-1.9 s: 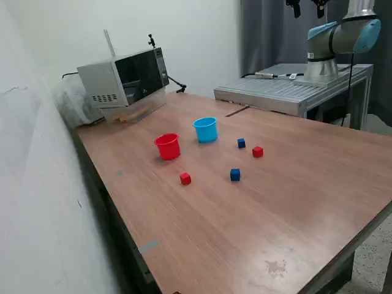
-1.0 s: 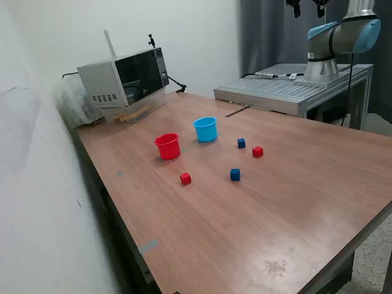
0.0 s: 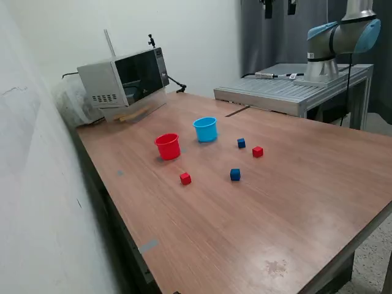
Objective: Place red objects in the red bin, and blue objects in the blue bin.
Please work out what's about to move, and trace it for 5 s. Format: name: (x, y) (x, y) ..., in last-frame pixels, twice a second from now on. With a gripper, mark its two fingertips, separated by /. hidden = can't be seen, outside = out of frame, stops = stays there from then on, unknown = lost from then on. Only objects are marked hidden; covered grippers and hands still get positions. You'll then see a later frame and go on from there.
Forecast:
blue cube: (241, 143) (241, 143) (241, 143) (241, 143) (241, 143) (241, 143) (241, 143) (231, 133) (218, 121) (206, 109) hidden
gripper: (268, 21)/(289, 18) (247, 83)/(260, 87) (241, 113)/(250, 122) (242, 124)/(250, 134) (242, 131)/(250, 141) (238, 133)/(246, 144) (239, 142)/(239, 142) (236, 135)/(236, 135) (226, 108)/(226, 108) (205, 107)/(205, 107) (202, 109)/(202, 109)

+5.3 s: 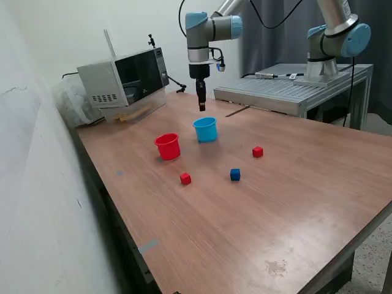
blue cube: (235, 175) (235, 175) (235, 175) (235, 175) (235, 175) (235, 175) (235, 175) (235, 175) (235, 175) (235, 165) (234, 150)
gripper: (202, 109)/(202, 109) (210, 90)/(216, 95) (238, 64)/(264, 65) (231, 84)/(263, 85) (236, 146)/(267, 148) (234, 169)/(265, 171) (230, 171)/(260, 173) (221, 169)/(250, 172) (221, 169)/(249, 172) (234, 174)/(234, 174) (234, 168)/(234, 168)

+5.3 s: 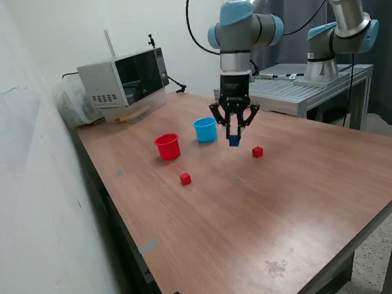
blue cube: (234, 140) (211, 111) (204, 108) hidden hidden hidden hidden hidden hidden hidden hidden
gripper: (234, 139)/(234, 139) (211, 110)/(211, 110) (203, 107)/(203, 107) (205, 108)/(205, 108) (203, 99)/(221, 102) (240, 68)/(264, 69) (262, 66)/(289, 66) (257, 109)/(282, 114) (246, 132)/(266, 138) (252, 135)/(273, 142) (251, 137)/(271, 144)

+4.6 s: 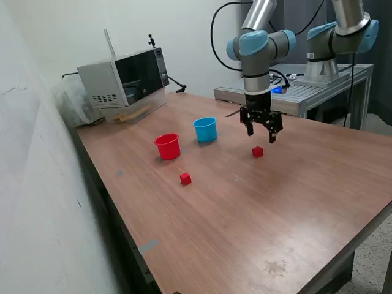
red cube: (258, 152) (258, 152) (257, 150) (257, 149) (254, 130) (233, 104) (195, 108) (172, 119) (165, 126) hidden hidden
gripper: (253, 135)/(273, 142) (251, 138)/(271, 145) (252, 143)/(272, 150) (262, 151)/(262, 151) (257, 130)/(257, 130) (244, 99)/(244, 99) (192, 109)/(192, 109) (172, 120)/(172, 120) (168, 126)/(168, 126) (167, 122)/(172, 126) (179, 92)/(191, 97)

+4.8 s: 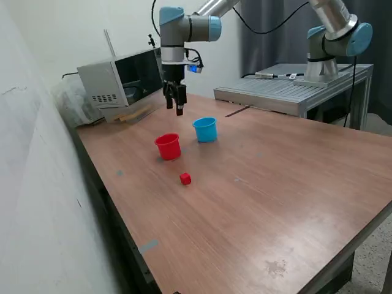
red cube: (186, 179) (186, 179) (186, 179) (186, 179) (186, 179) (186, 179) (186, 179) (186, 178) (186, 172) (189, 139) (190, 107)
gripper: (170, 108)/(180, 114) (197, 68)/(215, 70) (212, 63)/(235, 62) (209, 120)/(233, 123) (198, 159)/(220, 166) (180, 156)/(196, 165) (179, 166)/(194, 175) (182, 173)/(188, 177) (189, 177)/(189, 177) (185, 161)/(185, 161) (195, 104)/(195, 104)

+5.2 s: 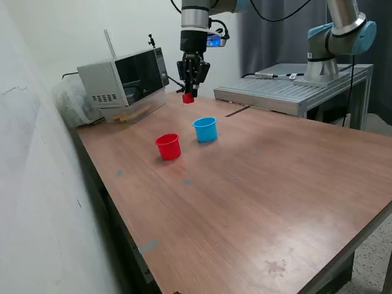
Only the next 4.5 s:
red cube: (188, 98) (167, 113) (161, 127) (162, 130) (162, 129) hidden hidden hidden hidden hidden
gripper: (191, 97)/(191, 97) (169, 111)/(169, 111) (163, 126)/(163, 126) (164, 128)/(164, 128) (164, 127)/(164, 127) (163, 123)/(168, 128) (173, 94)/(183, 100) (222, 37)/(238, 37) (255, 17)/(274, 17) (278, 13)/(299, 13)

